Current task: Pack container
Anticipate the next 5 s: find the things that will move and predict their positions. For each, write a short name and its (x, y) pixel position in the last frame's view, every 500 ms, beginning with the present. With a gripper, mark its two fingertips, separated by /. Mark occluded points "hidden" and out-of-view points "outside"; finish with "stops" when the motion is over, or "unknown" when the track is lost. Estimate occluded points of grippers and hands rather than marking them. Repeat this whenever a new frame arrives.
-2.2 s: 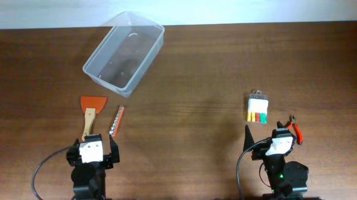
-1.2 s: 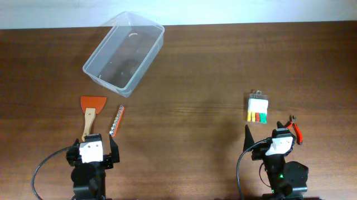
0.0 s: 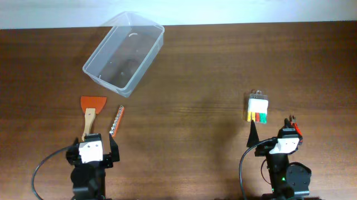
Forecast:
clear plastic container: (124, 54) (124, 54) (124, 54) (124, 54) (124, 54) (124, 54) (124, 54) (124, 54) (133, 56) (146, 59) (165, 66)
robot's left gripper: (79, 139)/(109, 136) (59, 109)/(95, 105) (42, 20)/(83, 24) (65, 35)/(100, 38) (87, 75)/(111, 62) (99, 80)/(115, 69) (99, 90)/(113, 75) (108, 94)/(116, 84) (114, 86)/(114, 85) (118, 81)/(119, 81) (121, 83)/(122, 82)
robot's right gripper: (254, 121)/(284, 120) (257, 80)/(291, 75) (240, 0)/outside (231, 4)/outside (226, 23)/(253, 17) (221, 41)/(246, 37) (221, 42)/(246, 38) (219, 45)/(243, 41) (219, 45)/(243, 41) (219, 44)/(243, 39) (220, 44)/(245, 39)

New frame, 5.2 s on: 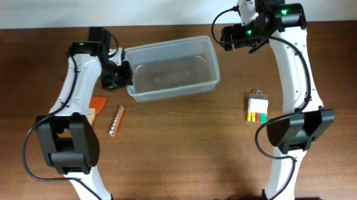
clear plastic container: (172, 68) (182, 82) (178, 85) (178, 88) stops
robot's left gripper: (130, 84)/(131, 83) (140, 90)/(141, 90) (136, 92)/(137, 92) (132, 92)/(139, 91) (122, 84)/(134, 82) (67, 66)/(95, 57) stops
robot's right gripper: (221, 43)/(246, 39) (221, 44)/(246, 39) (221, 45)/(246, 40) (221, 45)/(246, 40) (223, 45)/(249, 39) (238, 52)/(265, 46) (250, 64)/(279, 62) (260, 60)/(293, 60) (269, 73)/(304, 75) (268, 86)/(297, 90) (257, 93)/(283, 96)

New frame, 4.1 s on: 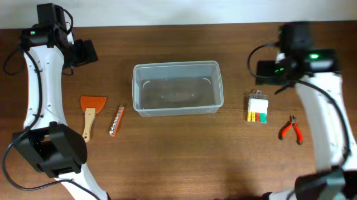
blister pack of coloured wall plugs: (258, 108) (258, 108) (258, 108) (258, 108) (257, 108) (256, 108) (255, 108) (256, 108) (257, 97) (256, 68) (218, 66)
robot's right gripper: (262, 76)/(294, 78) (265, 89)/(292, 92) (255, 96)/(281, 99) (250, 107)/(274, 108) (247, 111)/(271, 112) (238, 108)/(261, 109) (244, 109)/(267, 111) (248, 111)/(263, 111) (250, 108)/(263, 108) (252, 68)/(267, 68) (206, 69)/(221, 66)

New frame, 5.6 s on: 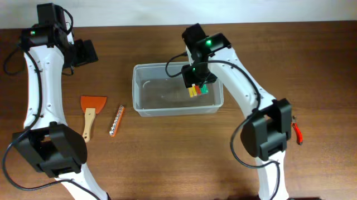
blister pack of coloured wall plugs: (196, 82) (195, 86) (200, 90) (198, 93) stops
robot's right gripper: (187, 85)/(201, 82) (187, 89)/(201, 87) (193, 93)/(206, 92) (191, 93)/(210, 90) (189, 65)/(212, 63) (254, 38)/(281, 43) (293, 79)/(322, 88) (276, 112)/(300, 121) (279, 125)/(299, 135) (274, 125)/(293, 135) (273, 125)/(290, 134)

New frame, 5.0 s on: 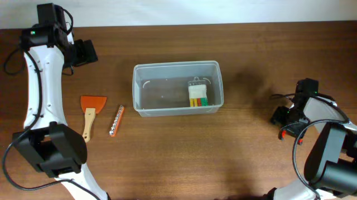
red-handled pliers: (292, 130) (291, 130) (289, 127) (294, 118) (298, 111) hidden hidden hidden hidden (207, 95) (207, 96)
robot's right gripper: (273, 125)/(290, 134) (276, 126)/(285, 131) (279, 128)/(282, 130) (280, 129)/(282, 130) (288, 107)/(289, 108) (252, 71)/(253, 71) (202, 76)/(204, 76) (197, 88)/(198, 88) (195, 91)/(200, 90) (191, 80)/(207, 78) (262, 27)/(294, 34)

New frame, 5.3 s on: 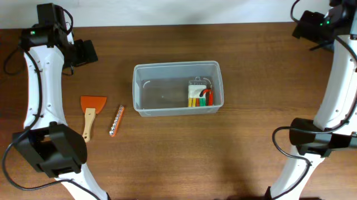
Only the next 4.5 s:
robot's left gripper: (65, 67)/(93, 58) (65, 67)/(93, 58) (70, 72)/(97, 63) (108, 94)/(129, 95) (109, 110)/(126, 112) (112, 121)/(128, 124) (109, 123)/(121, 124) (110, 123)/(118, 124) (112, 124)/(119, 124) (115, 118)/(120, 118)

